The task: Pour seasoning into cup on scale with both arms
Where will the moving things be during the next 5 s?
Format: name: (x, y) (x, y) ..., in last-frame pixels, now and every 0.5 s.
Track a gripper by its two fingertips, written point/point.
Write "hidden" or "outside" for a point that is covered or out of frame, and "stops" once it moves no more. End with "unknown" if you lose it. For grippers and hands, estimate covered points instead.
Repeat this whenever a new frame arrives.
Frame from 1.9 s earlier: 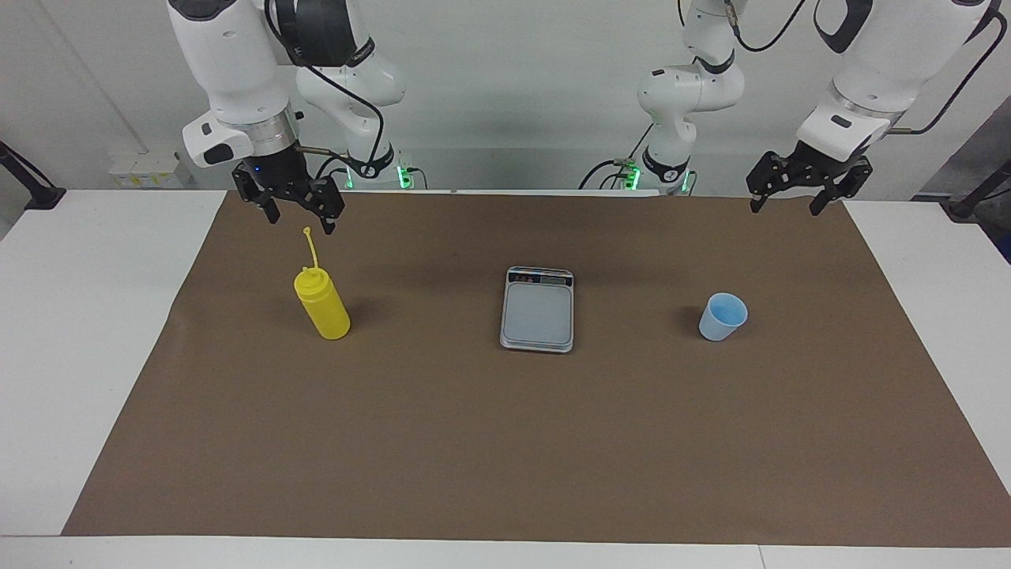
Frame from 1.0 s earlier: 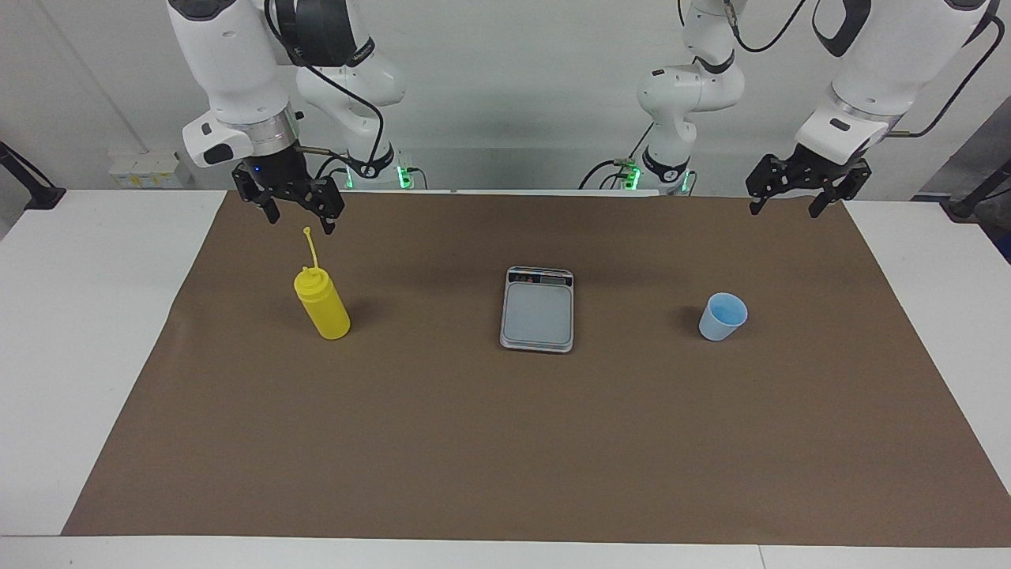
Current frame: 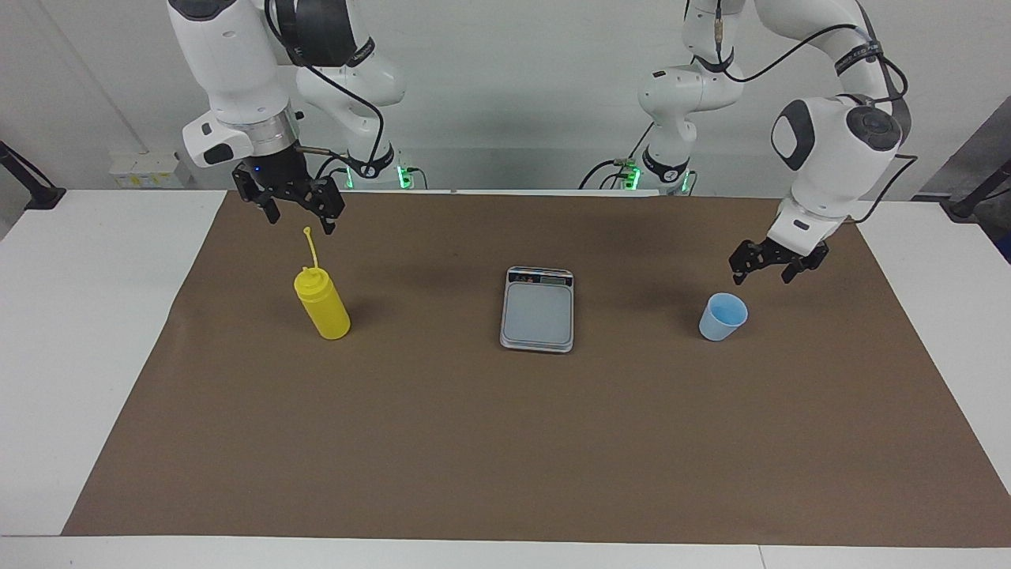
light blue cup: (722, 316) (722, 316) (722, 316) (721, 315) (731, 297) (709, 286) (556, 278) (529, 294) stops
robot's left gripper: (739, 284)/(783, 280) (726, 296)/(767, 291) (722, 309)/(761, 304) (732, 312)/(739, 311) (750, 299)/(751, 299) (669, 280)/(671, 280) (574, 284)/(575, 284) (546, 298)/(548, 298) (547, 300)/(548, 300) (537, 304)/(569, 301) (609, 302)/(656, 298)
robot's right gripper: (277, 219)/(328, 229) (277, 219)/(328, 229) (277, 219)/(328, 229) (277, 219)/(328, 229) (277, 219)/(328, 229) (277, 219)/(328, 229) (277, 219)/(328, 229) (277, 219)/(328, 229) (275, 218)/(326, 229) (263, 216)/(311, 228) (240, 226)/(271, 247)

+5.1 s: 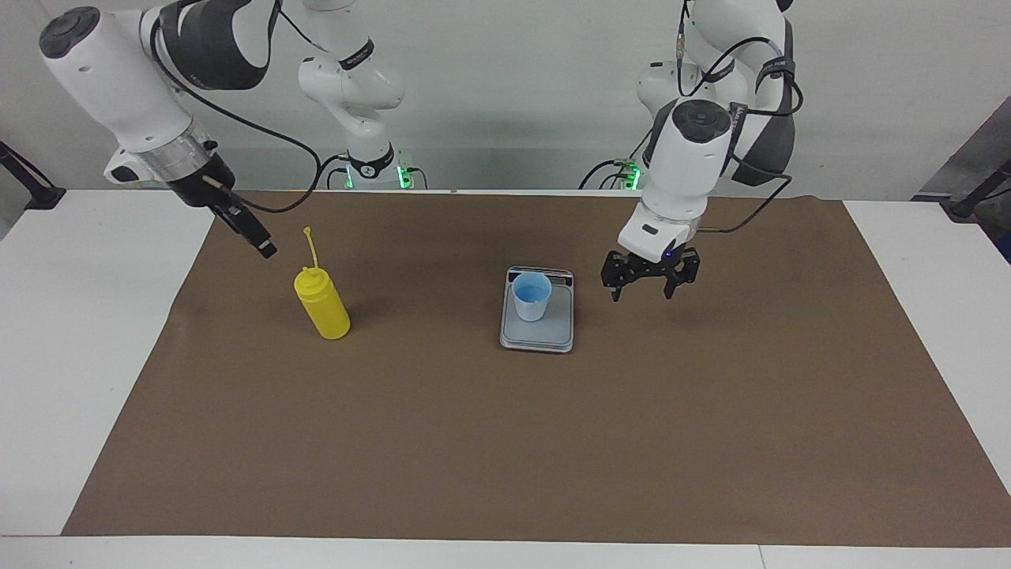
yellow squeeze bottle: (322, 302) (322, 302) (322, 302) (322, 302) (322, 302) (325, 299) (328, 298) (345, 303) (372, 300) (410, 301) (450, 304)
robot's left gripper: (619, 300)/(667, 297) (700, 269)/(754, 272) (756, 243)/(812, 245) (768, 227)/(825, 229) (763, 214)/(819, 219) stops
robot's right gripper: (243, 231)/(269, 254) (253, 267)/(263, 299) (267, 291)/(273, 325) (292, 296)/(297, 331) (310, 289)/(314, 324) (317, 289)/(321, 319) (327, 290)/(332, 320) (346, 302)/(348, 324) (370, 296)/(370, 319) (408, 298)/(406, 321) (452, 301)/(457, 321)

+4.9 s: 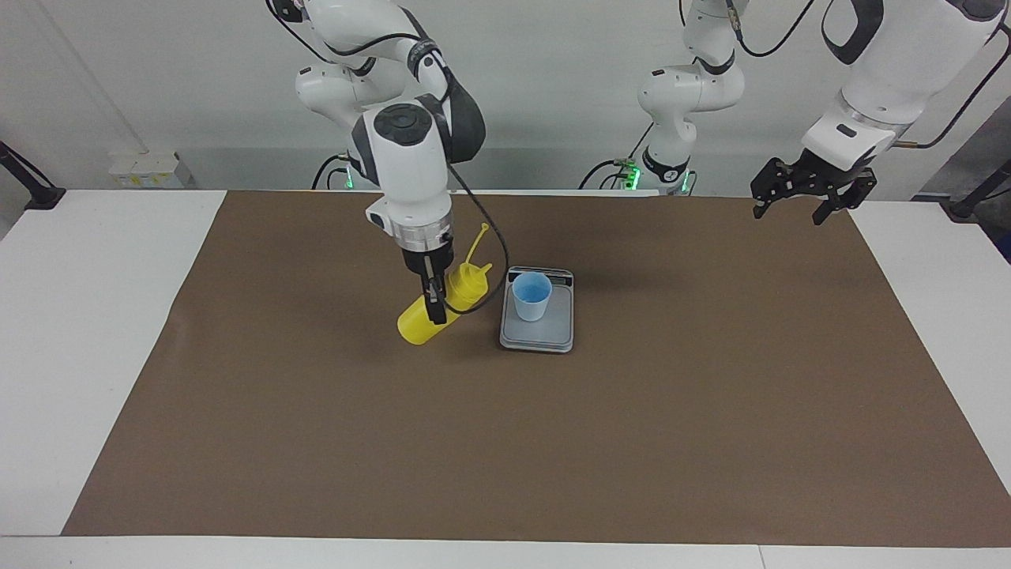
yellow squeeze bottle: (444, 303) (479, 308) (478, 313) (475, 317) (484, 321) (489, 320) (485, 320) (471, 322) (446, 330) (426, 335) (394, 326)
robot's right gripper: (448, 300)/(452, 321) (475, 305)/(487, 321) (467, 314)/(483, 326) (467, 312)/(485, 322) (470, 321)/(493, 329) (479, 319)/(501, 326) (476, 320)/(499, 327) (461, 321)/(479, 329) (440, 329)/(447, 344) (419, 334)/(420, 353) (391, 325)/(393, 346)

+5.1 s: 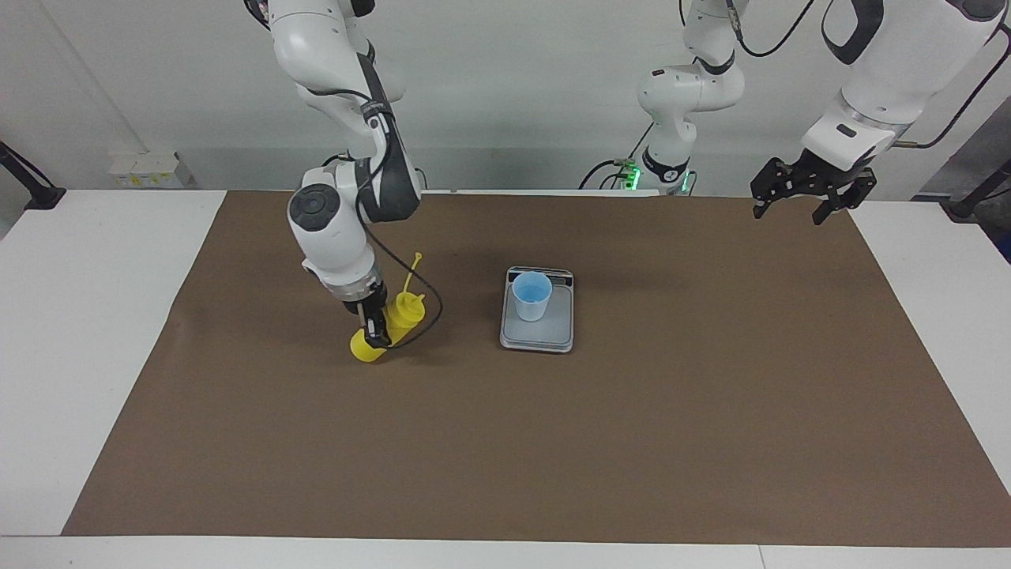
yellow squeeze bottle: (389, 324) (365, 309) (337, 293) (320, 288) (312, 292) stops
robot's right gripper: (386, 322)/(387, 344) (362, 306)/(365, 328) (330, 290)/(333, 311) (320, 285)/(324, 304) (310, 278)/(316, 310) (277, 263)/(287, 293) (278, 253)/(311, 271) (301, 242)/(347, 254) (283, 229)/(335, 239) (275, 224)/(329, 230) (276, 225)/(331, 230)

